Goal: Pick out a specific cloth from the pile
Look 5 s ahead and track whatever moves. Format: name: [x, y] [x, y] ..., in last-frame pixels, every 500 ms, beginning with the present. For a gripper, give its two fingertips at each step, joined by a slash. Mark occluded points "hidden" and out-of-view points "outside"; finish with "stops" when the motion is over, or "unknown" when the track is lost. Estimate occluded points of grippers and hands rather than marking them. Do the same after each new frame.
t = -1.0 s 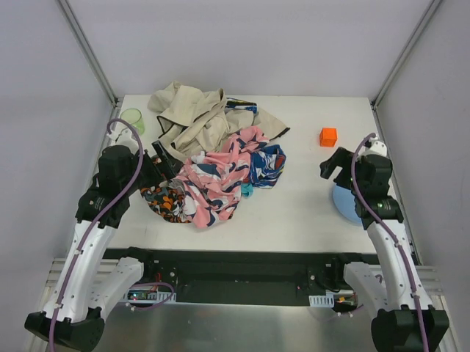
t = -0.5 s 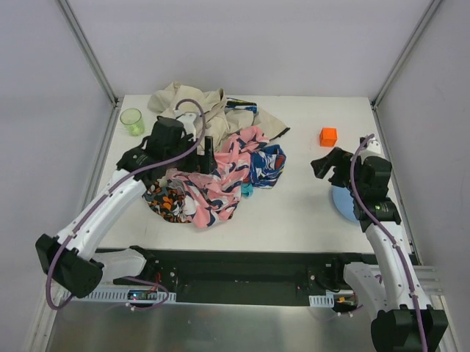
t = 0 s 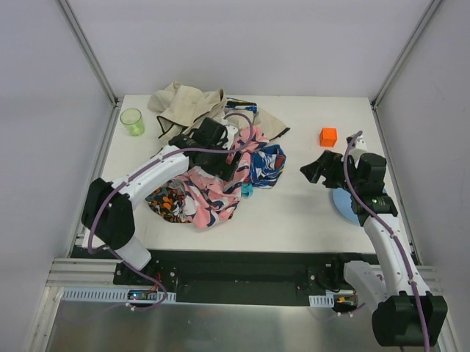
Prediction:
teal cloth: [239, 185] [239, 185] [238, 183] [233, 180] [227, 180] [227, 180] [231, 175] [251, 162] [296, 133] [312, 122] [387, 121]
pink patterned cloth: [219, 178] [219, 178] [220, 176] [210, 167] [201, 163] [200, 162] [195, 163] [197, 164] [198, 167] stops
blue patterned cloth: [264, 166] [264, 166] [264, 163] [256, 159] [248, 160] [248, 160] [245, 161] [247, 150] [247, 155] [245, 158] [247, 163]
orange and black patterned cloth: [176, 197] [178, 197] [184, 197] [183, 196] [181, 197] [181, 197] [181, 197] [186, 201] stops
left gripper: [219, 175]/[229, 181] [222, 177]/[234, 183] [222, 176]/[228, 178] [213, 162]/[218, 163] [204, 156]/[209, 156] [202, 156]/[207, 156] [196, 157]/[201, 157] [197, 160]/[202, 160] [195, 166]/[200, 166] [194, 169]/[199, 169] [194, 170]/[199, 170]
right gripper: [301, 170]/[312, 183] [299, 172]/[311, 184] [292, 174]/[306, 186] [252, 191]/[263, 201] [232, 188]/[236, 199] [231, 191]/[234, 194] [242, 173]/[244, 176] [284, 134]/[286, 138] [351, 73]/[351, 79] [391, 35]/[390, 41] [463, 8]/[461, 15]

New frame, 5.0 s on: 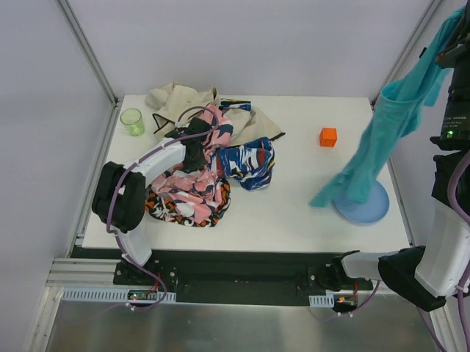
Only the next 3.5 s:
teal cloth: [389, 121] [384, 131] [326, 143] [328, 151] [310, 183] [303, 194] stops
left gripper: [194, 170]/[199, 170] [192, 169]/[201, 168] [190, 160]/[206, 156] [190, 162]/[206, 157] [190, 165]/[207, 159] [191, 169]/[208, 163] [183, 169]/[201, 162] [174, 169]/[191, 162]
right gripper: [465, 7]/[463, 15] [425, 15]/[423, 23] [389, 45]/[389, 52] [379, 64]/[379, 70] [334, 128]/[335, 133] [313, 191]/[316, 195] [324, 170]/[336, 177] [343, 161]/[357, 171]

